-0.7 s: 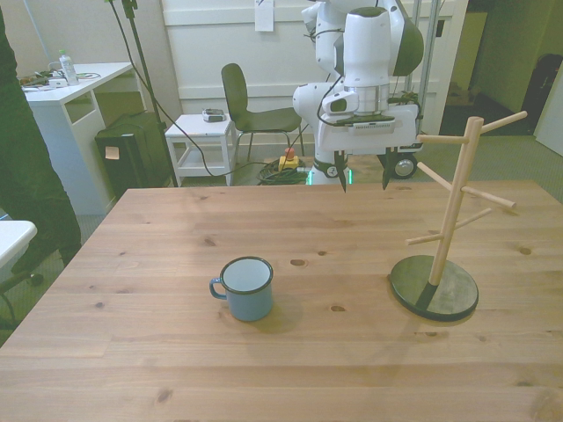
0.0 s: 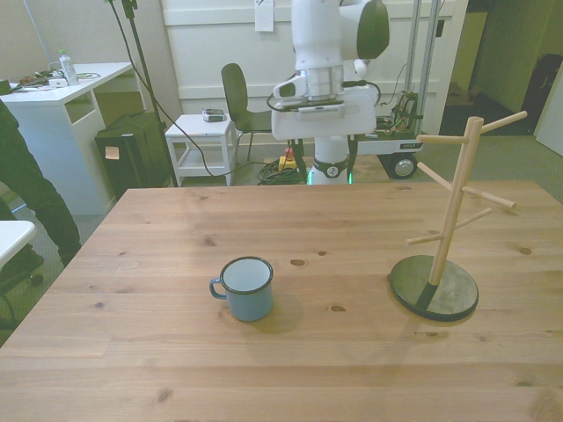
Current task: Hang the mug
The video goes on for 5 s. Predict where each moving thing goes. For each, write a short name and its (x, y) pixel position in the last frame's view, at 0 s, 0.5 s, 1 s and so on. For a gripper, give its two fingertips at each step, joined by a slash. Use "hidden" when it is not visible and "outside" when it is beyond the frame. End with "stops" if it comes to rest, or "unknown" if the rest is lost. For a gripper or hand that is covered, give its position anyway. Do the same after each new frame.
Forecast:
blue enamel mug: (246, 289) (246, 289) (246, 289) (246, 289) (246, 289) (246, 289) (247, 289) (251, 289) (255, 288) (258, 283) (261, 277)
robot gripper: (305, 180)/(348, 176) (276, 204)/(322, 203) (247, 229)/(296, 229) (237, 251)/(286, 254) (239, 272)/(288, 277) (246, 291)/(294, 297) (255, 304)/(301, 312) (265, 301)/(300, 307) (275, 297)/(298, 302) (279, 293)/(291, 295) (281, 288)/(285, 289)

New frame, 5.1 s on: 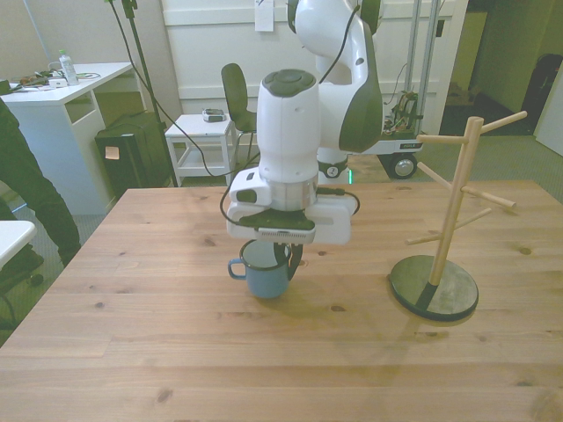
blue enamel mug: (264, 268) (312, 205) (360, 175) (386, 154) (406, 145) (419, 143) (427, 146) (436, 154) (442, 162) (428, 181) (407, 204)
robot gripper: (284, 279)/(289, 280) (332, 214)/(335, 215) (376, 182)/(380, 183) (402, 160)/(406, 161) (422, 149)/(426, 149) (436, 145)/(439, 146) (443, 148)/(446, 149) (452, 156)/(455, 157) (457, 165)/(461, 165) (453, 171)/(462, 170) (448, 172)/(464, 170)

